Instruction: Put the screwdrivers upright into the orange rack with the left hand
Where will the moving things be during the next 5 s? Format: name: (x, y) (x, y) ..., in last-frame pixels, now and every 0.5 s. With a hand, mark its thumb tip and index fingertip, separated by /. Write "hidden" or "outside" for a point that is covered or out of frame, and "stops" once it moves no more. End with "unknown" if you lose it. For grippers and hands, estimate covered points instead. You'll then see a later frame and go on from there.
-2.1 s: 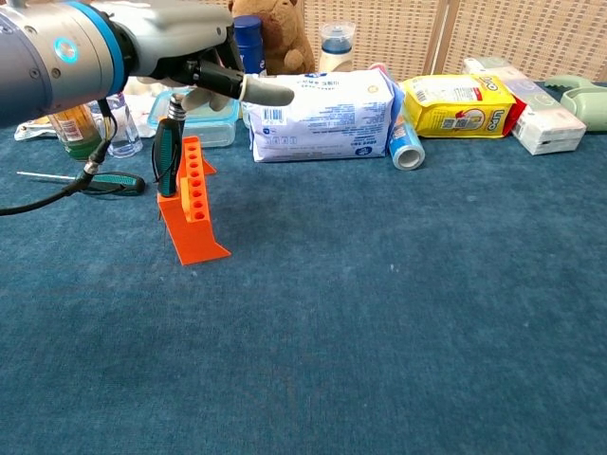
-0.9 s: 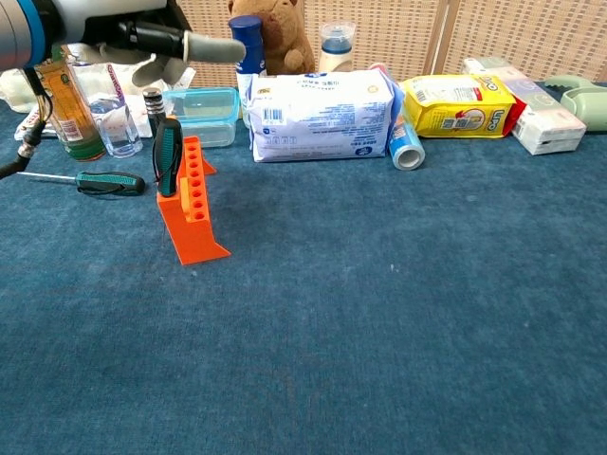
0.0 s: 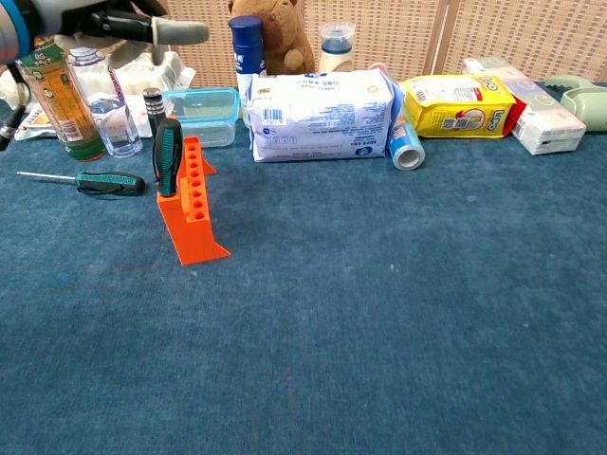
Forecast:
left robot hand: (208, 33)/(157, 63) (225, 52)/(188, 55) (223, 66)/(193, 53) (238, 83)/(209, 62) (241, 87)/(211, 66) (234, 67)/(206, 49) (116, 101)/(141, 24) (48, 135)/(96, 40) (31, 159)/(72, 86) (54, 173)/(86, 129) (79, 184)/(110, 152)

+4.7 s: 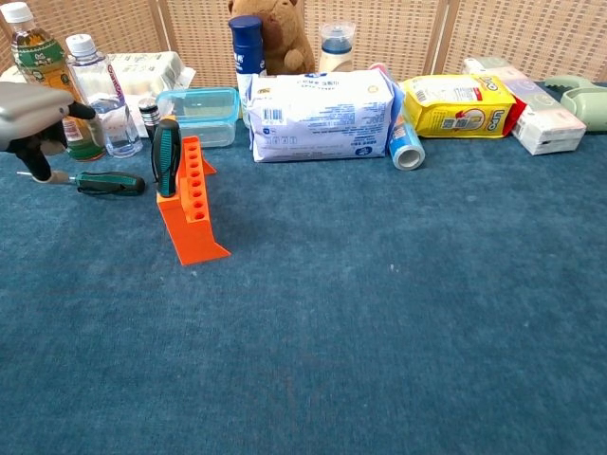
teal and black screwdriver: (95, 182) (95, 182) (95, 182) (95, 182) (95, 182) (93, 178) (86, 166) (71, 120) (54, 76) (59, 46) (90, 33)
left robot hand: (69, 177)/(101, 145) (86, 188)/(117, 157) (95, 190)/(124, 160) (108, 196)/(136, 168) (116, 199)/(142, 173) (115, 190)/(137, 174) (100, 173)/(123, 157) (58, 111)/(86, 90) (20, 49)/(51, 31) (2, 17)/(28, 0) outside

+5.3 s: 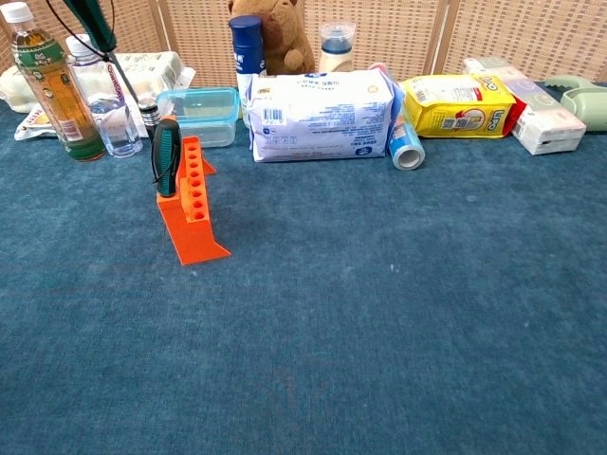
teal and black screwdriver: (101, 34) (113, 37) (120, 40) (130, 44) (131, 49) (135, 61) (137, 74) (137, 94) (140, 102) (151, 98) (154, 97)
black and silver precision screwdriver: (159, 139) (159, 139) (159, 139) (159, 139) (159, 139) (158, 139) (156, 140) (141, 143) (146, 142) (156, 140) (157, 139)
teal and black screwdriver: (168, 169) (168, 169) (168, 169) (168, 169) (168, 169) (167, 169) (164, 169) (148, 172) (152, 170) (163, 169) (165, 169)
left robot hand: outside outside outside (76, 0)/(112, 0) (83, 0)/(116, 0) (97, 17)/(129, 5) (106, 36)/(136, 20) (110, 59)/(139, 44) (114, 70)/(141, 39) (119, 54)/(145, 7) (75, 33)/(102, 0)

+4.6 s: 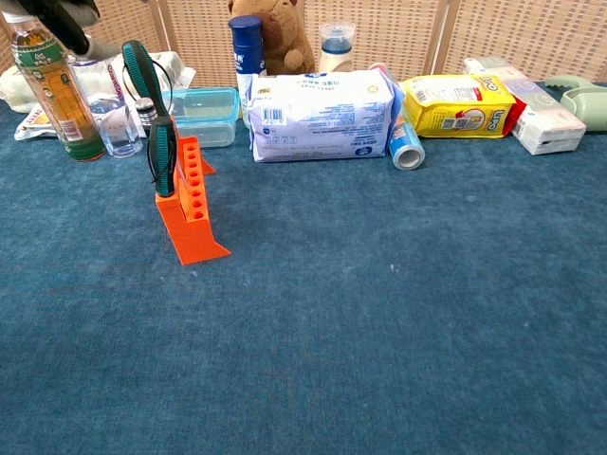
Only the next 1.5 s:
left robot hand: (120, 50)/(146, 0) (64, 29)/(92, 0) (17, 35)/(31, 0) outside

